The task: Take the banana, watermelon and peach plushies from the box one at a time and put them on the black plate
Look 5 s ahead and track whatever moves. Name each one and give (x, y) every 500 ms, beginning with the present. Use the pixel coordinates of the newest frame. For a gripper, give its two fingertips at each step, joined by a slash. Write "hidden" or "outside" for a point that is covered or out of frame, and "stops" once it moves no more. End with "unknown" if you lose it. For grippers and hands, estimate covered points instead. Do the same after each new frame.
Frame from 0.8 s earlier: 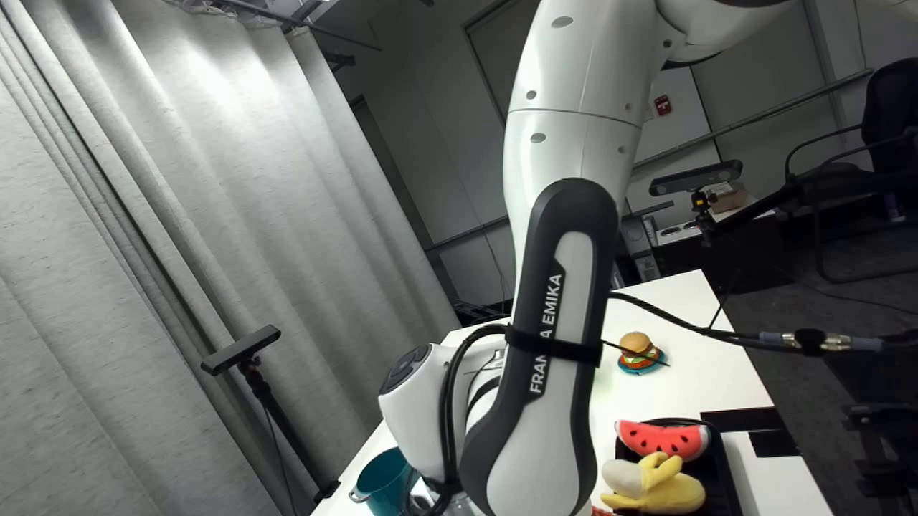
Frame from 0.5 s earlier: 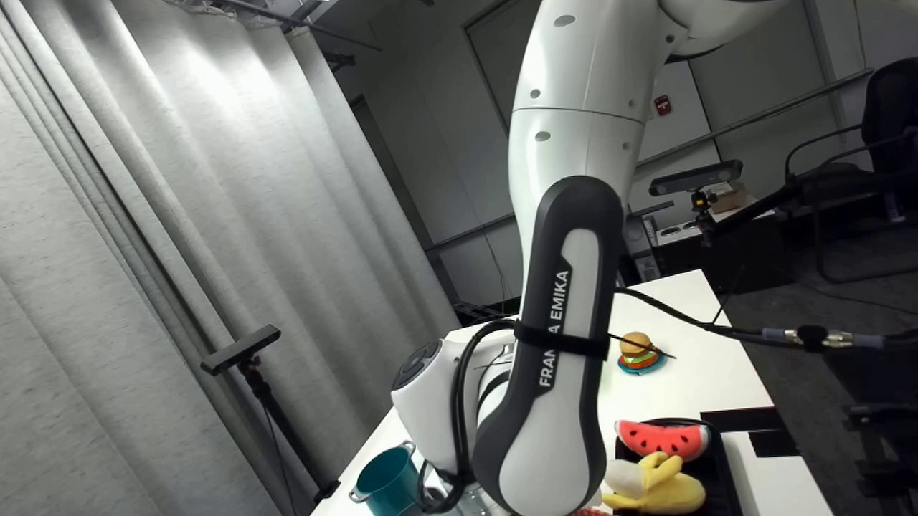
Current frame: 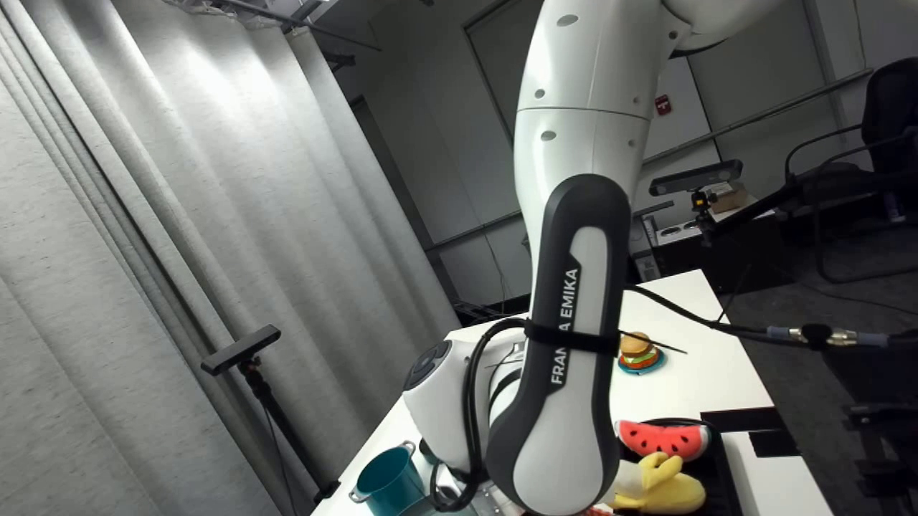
red peach plushie: hidden hidden hidden hidden hidden hidden (588, 471) (610, 419) (628, 405) (633, 409) (630, 416)
gripper: outside outside outside outside outside (581, 515)/outside (578, 455)/(581, 462) (606, 408)/(607, 413) (624, 395)/(625, 399) (631, 399)/(631, 403) (629, 407)/(630, 411)

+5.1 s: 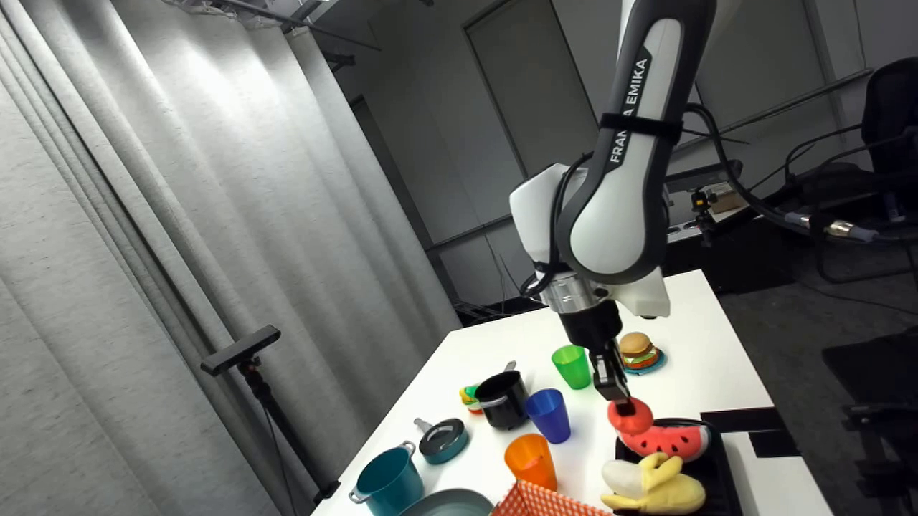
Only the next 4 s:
red peach plushie: (630, 417) (636, 445) (636, 452) stops
gripper: (628, 407)/(628, 412) (619, 399)/(620, 421) (614, 385)/(615, 424) (608, 379)/(608, 418) (596, 364)/(596, 402) (602, 359)/(606, 400) (609, 354)/(617, 397) stops

